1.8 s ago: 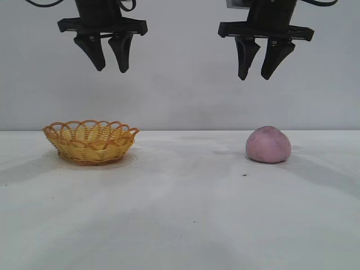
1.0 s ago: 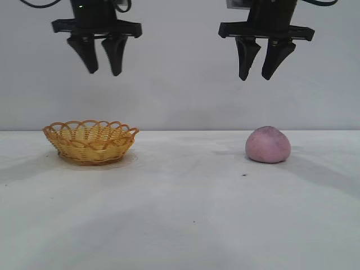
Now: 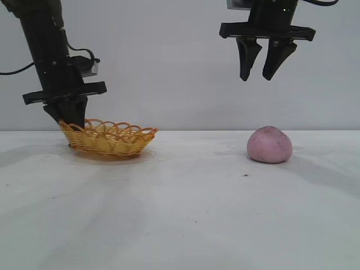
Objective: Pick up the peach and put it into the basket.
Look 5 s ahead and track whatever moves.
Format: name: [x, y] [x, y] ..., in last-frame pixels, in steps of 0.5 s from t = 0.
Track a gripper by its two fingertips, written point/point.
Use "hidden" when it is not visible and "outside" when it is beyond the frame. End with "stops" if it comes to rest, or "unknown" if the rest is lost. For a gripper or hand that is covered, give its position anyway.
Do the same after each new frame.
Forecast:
yellow woven basket: [107, 138] [139, 89] [167, 131] [170, 157] [168, 166] [164, 167] stops
left gripper: [71, 130]/[79, 130] [94, 96]/[99, 89] [108, 140]/[115, 132] [107, 167]/[117, 158] [93, 180]/[127, 160] [61, 157]/[98, 140] [13, 142]/[28, 135] outside outside outside outside
right gripper: [244, 80]/[268, 80] [261, 79]/[285, 79] [261, 79]/[285, 79] [260, 79]/[284, 79] [260, 79]/[284, 79] [260, 78]/[284, 79] [259, 78]/[283, 79] [260, 81]/[284, 82] [260, 92]/[284, 92] [261, 98]/[284, 98] [265, 101]/[287, 101]

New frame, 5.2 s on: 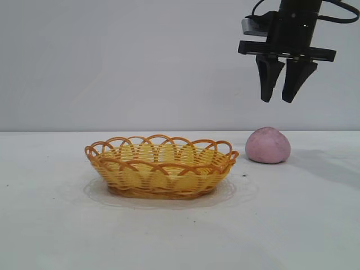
pink peach: [268, 145] [268, 145] [266, 147] [186, 86] [170, 148] [171, 155] stops
right gripper: [266, 102]/[288, 102] [268, 114]/[290, 116] [269, 140]/[279, 138] [187, 73]/[198, 68] [170, 137]/[181, 133] [163, 139]/[188, 141] [231, 72]/[263, 70] [351, 110]/[356, 110] outside outside outside

